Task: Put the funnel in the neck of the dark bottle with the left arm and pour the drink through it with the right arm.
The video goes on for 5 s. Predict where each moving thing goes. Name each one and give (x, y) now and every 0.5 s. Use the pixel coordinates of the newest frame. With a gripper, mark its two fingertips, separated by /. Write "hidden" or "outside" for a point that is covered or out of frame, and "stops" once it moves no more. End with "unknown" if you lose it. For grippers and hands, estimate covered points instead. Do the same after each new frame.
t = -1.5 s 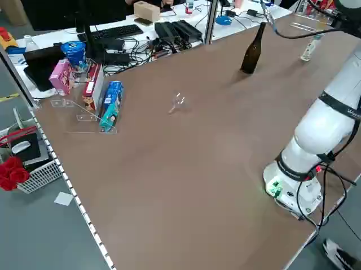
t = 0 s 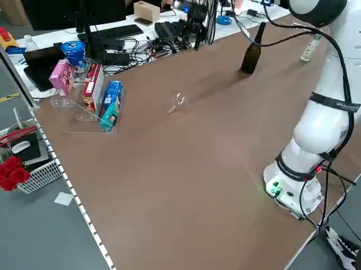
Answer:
clear funnel: (178, 103) (178, 103) (178, 103) (178, 102) (179, 98) (192, 76) (215, 41) (228, 21) hidden hidden (271, 3)
left gripper: (181, 47)/(196, 49) (178, 65)/(191, 67) (175, 82)/(185, 85) (173, 96)/(180, 98) (175, 91)/(179, 92) (189, 69)/(192, 70) (212, 36)/(215, 36) (226, 16)/(229, 16) outside outside outside

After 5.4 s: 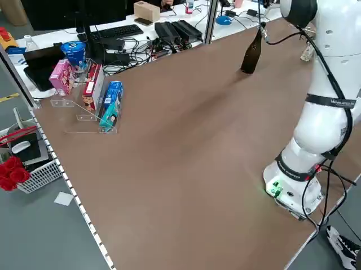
left gripper: (265, 6)/(267, 7) (264, 11)/(266, 12) (263, 15)/(265, 16) (261, 12)/(265, 13) (259, 7)/(265, 8) outside outside outside outside outside outside

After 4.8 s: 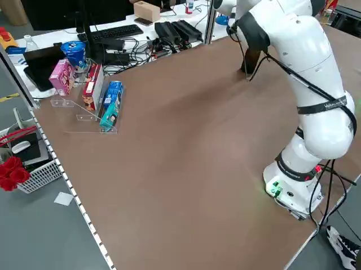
small clear drink bottle: hidden hidden hidden hidden hidden hidden (312, 7) (311, 10) (309, 12) stops

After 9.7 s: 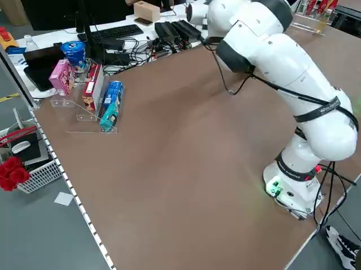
small clear drink bottle: hidden hidden hidden hidden (317, 35) (315, 39) (314, 43) (312, 46) stops
right gripper: outside outside outside outside (312, 34)/(324, 37) (311, 38)/(323, 42) (310, 42)/(321, 46) (308, 45)/(321, 49) stops

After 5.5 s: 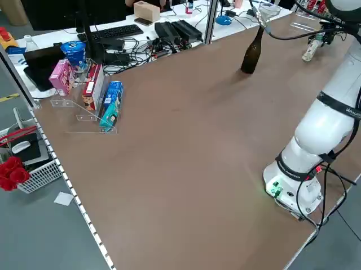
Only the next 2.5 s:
right gripper: (309, 43)/(323, 46) (316, 30)/(329, 33) outside outside outside outside

